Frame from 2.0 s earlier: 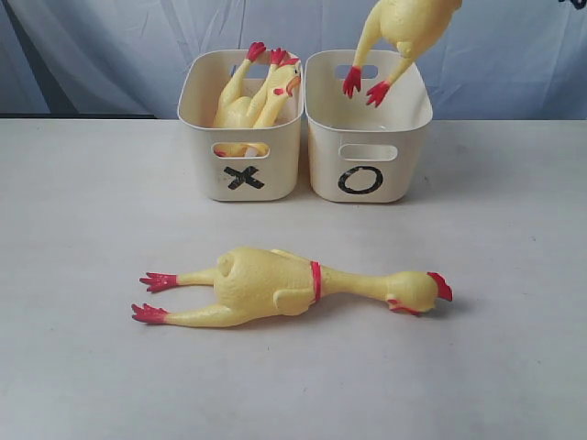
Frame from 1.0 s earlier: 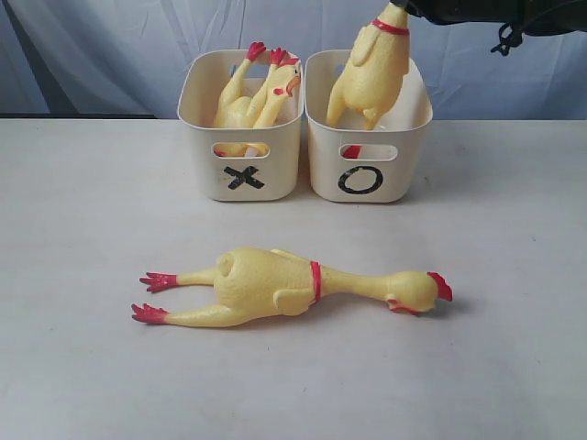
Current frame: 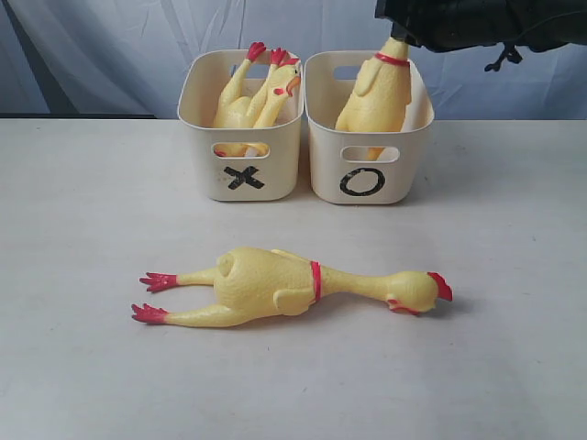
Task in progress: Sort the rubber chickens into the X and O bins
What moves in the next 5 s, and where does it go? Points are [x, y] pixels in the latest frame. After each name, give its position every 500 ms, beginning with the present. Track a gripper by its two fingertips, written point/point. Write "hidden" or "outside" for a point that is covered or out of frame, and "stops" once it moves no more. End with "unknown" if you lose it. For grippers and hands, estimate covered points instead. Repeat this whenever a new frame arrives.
yellow rubber chicken: [285, 287] [285, 287] [285, 287] [285, 287] [285, 287] [285, 287] [285, 287] [285, 287] [286, 287] [287, 290] [258, 214]
robot's right gripper: [391, 32]/[401, 35] [398, 44]/[407, 47] [377, 59]/[407, 65] [380, 56]/[410, 61] [351, 23]/[380, 22] [363, 113]/[377, 95] [379, 251]/[377, 218] [374, 282]/[372, 250] [369, 307]/[368, 277] [374, 312]/[373, 299] [348, 253]/[352, 240]

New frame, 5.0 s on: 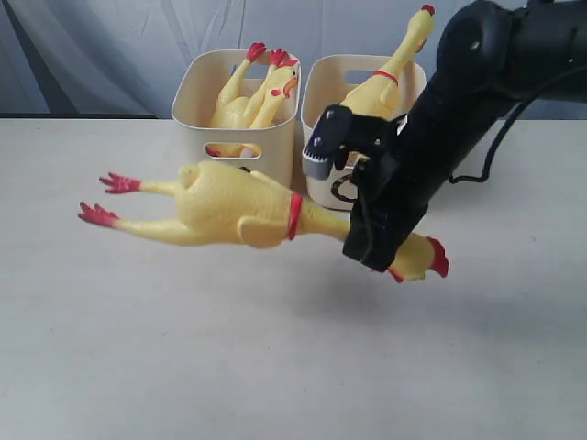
yellow rubber chicken: [258, 214] [393, 46] [400, 51] [404, 60] [399, 87] [393, 100] [389, 102] [389, 103] [394, 107] stops
robot's right gripper: [348, 253]/[352, 240] [471, 103]/[484, 91] [485, 121]/[500, 111] [448, 118]/[463, 112] [454, 142]/[467, 133] [447, 145]/[460, 137] [441, 157]/[453, 149] [440, 156]/[454, 146] [432, 157]/[475, 127] [439, 95]/[469, 77] [467, 60]/[468, 60]

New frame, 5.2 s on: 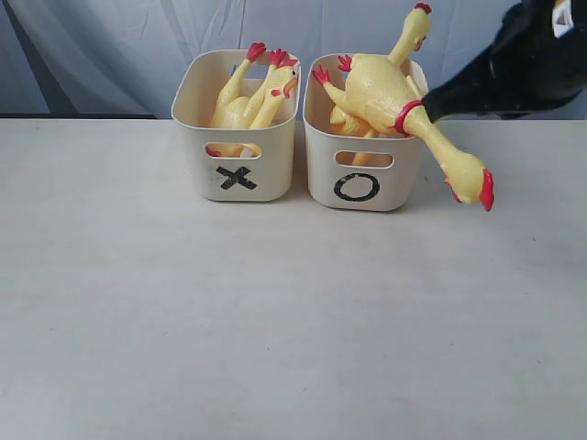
robot's right gripper: [480, 105]/[481, 105] [510, 171]/[511, 171] [537, 184]/[537, 184] [544, 179]/[544, 179] outside outside outside outside outside outside outside

